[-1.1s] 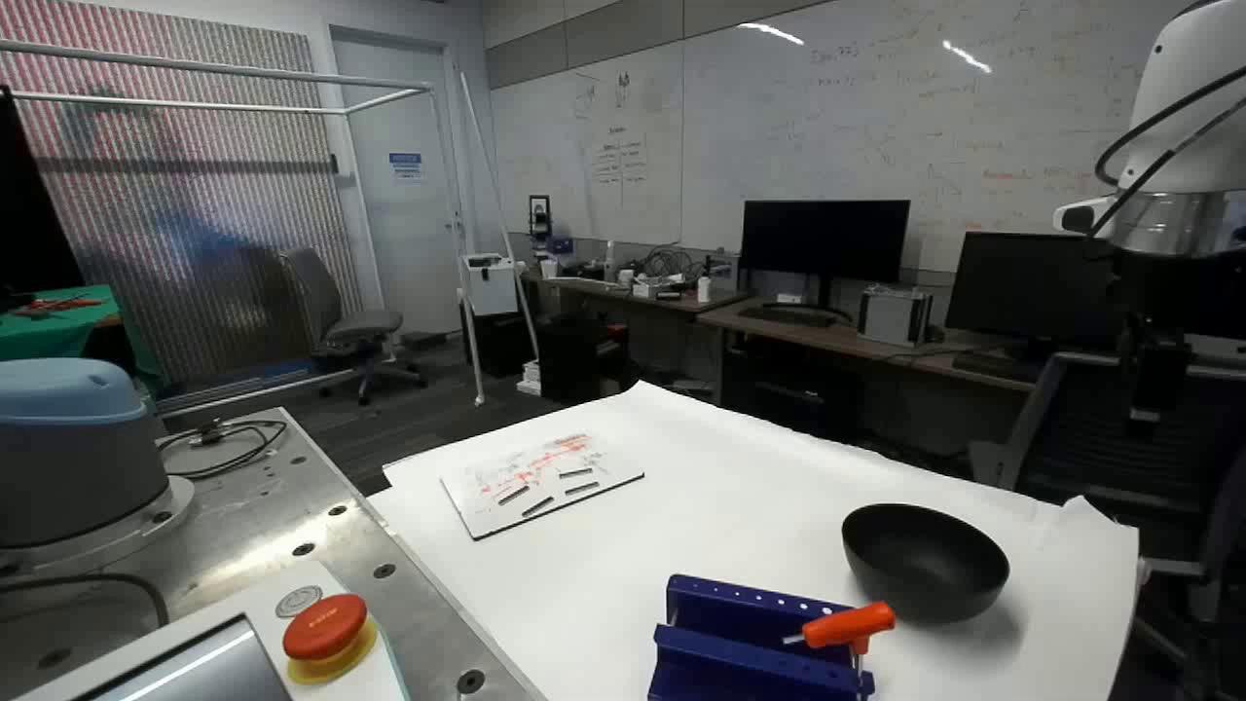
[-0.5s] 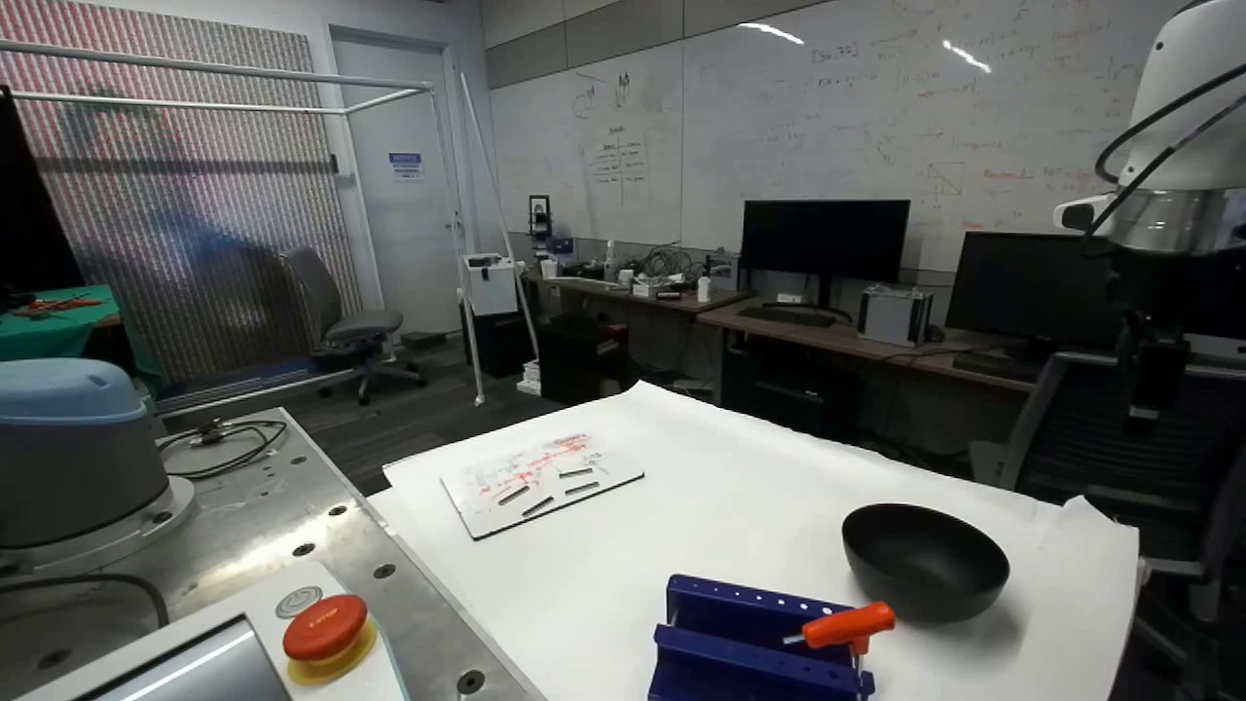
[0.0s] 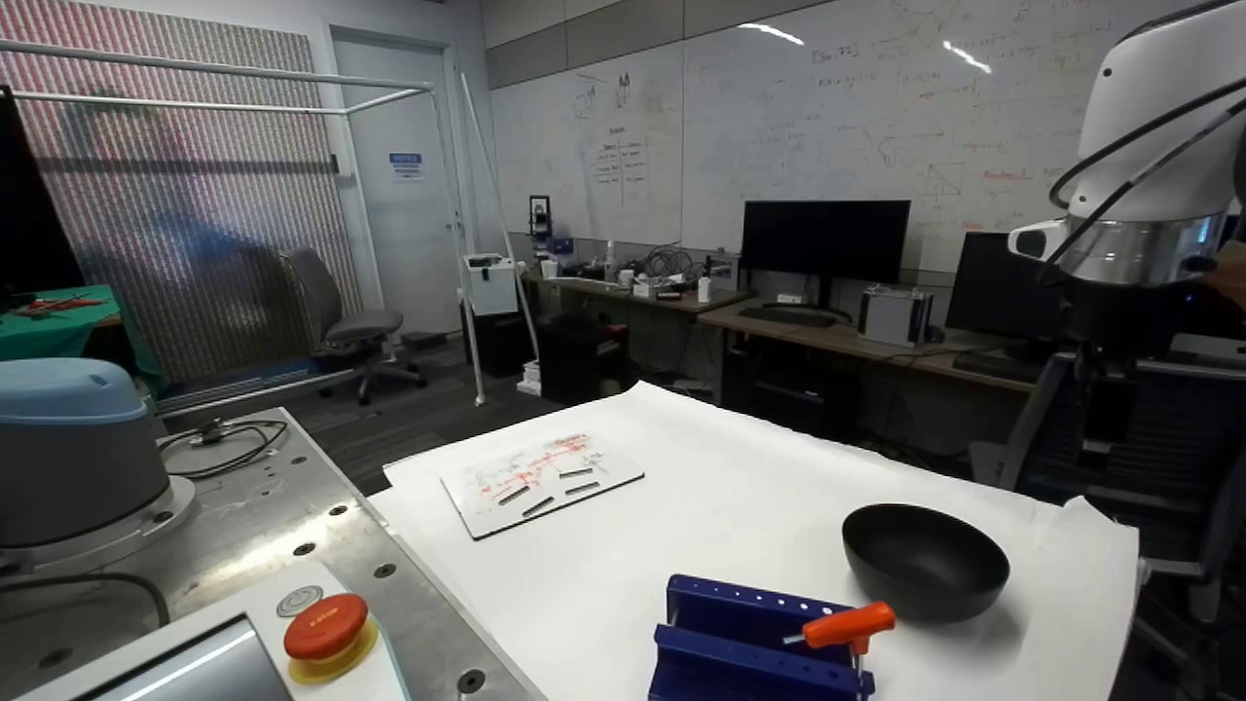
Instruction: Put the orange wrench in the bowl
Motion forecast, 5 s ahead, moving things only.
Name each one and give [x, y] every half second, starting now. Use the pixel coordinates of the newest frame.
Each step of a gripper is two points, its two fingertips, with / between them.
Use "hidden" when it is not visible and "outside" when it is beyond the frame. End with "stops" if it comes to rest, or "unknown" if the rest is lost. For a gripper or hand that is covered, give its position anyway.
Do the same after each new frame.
orange T-handle wrench: [849, 631] [849, 631] [849, 631] [849, 631] [849, 631] [849, 630] [852, 619] [864, 564] [875, 508] [912, 484] [949, 477]
gripper: [1085, 415]/[1090, 466] [993, 469]/[1008, 531] [930, 515]/[975, 590] [894, 549]/[955, 633] [856, 590]/[920, 681] [835, 625]/[866, 673] [839, 622]/[851, 644] [842, 586]/[853, 607] [869, 508]/[879, 530] [882, 422]/[886, 442] [941, 469]/[943, 487]

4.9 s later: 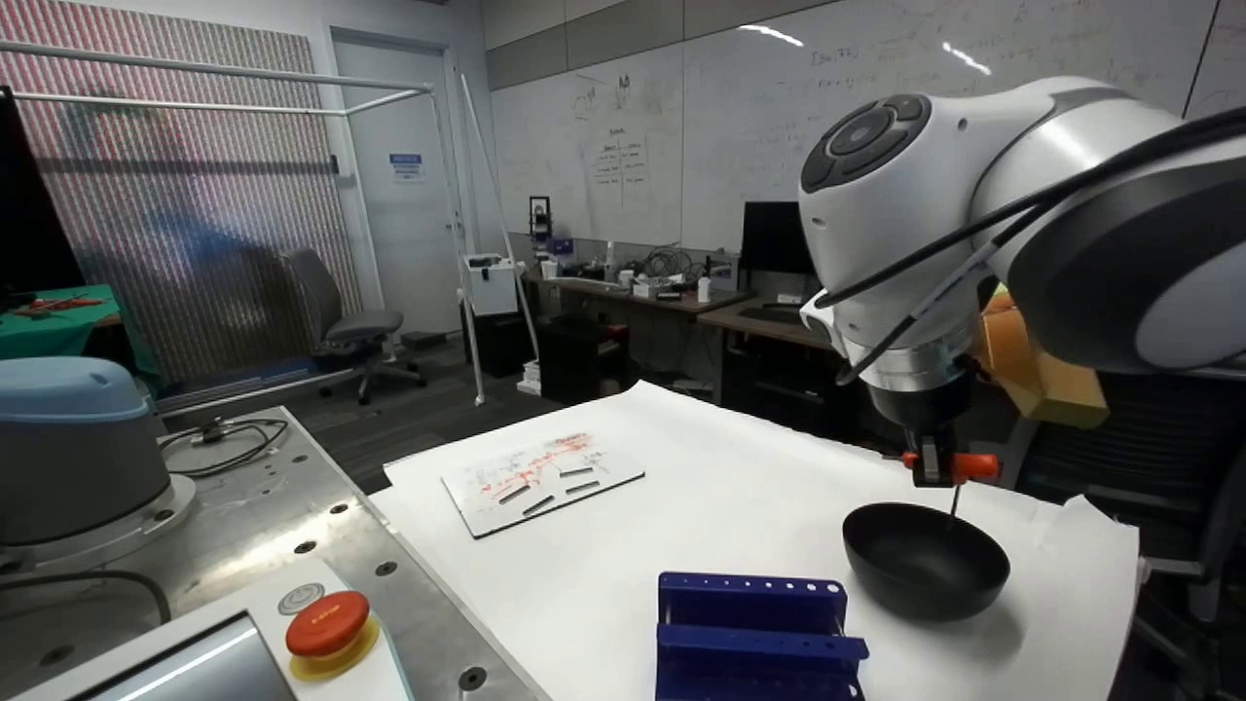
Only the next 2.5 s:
orange T-handle wrench: [952, 473] [930, 502] [908, 530] [892, 550] [886, 554] [882, 557]
gripper: [937, 461]/[939, 479] [934, 502]/[933, 519] [911, 522]/[910, 538] [889, 528]/[883, 565] [869, 483]/[851, 542] [891, 466]/[868, 514]

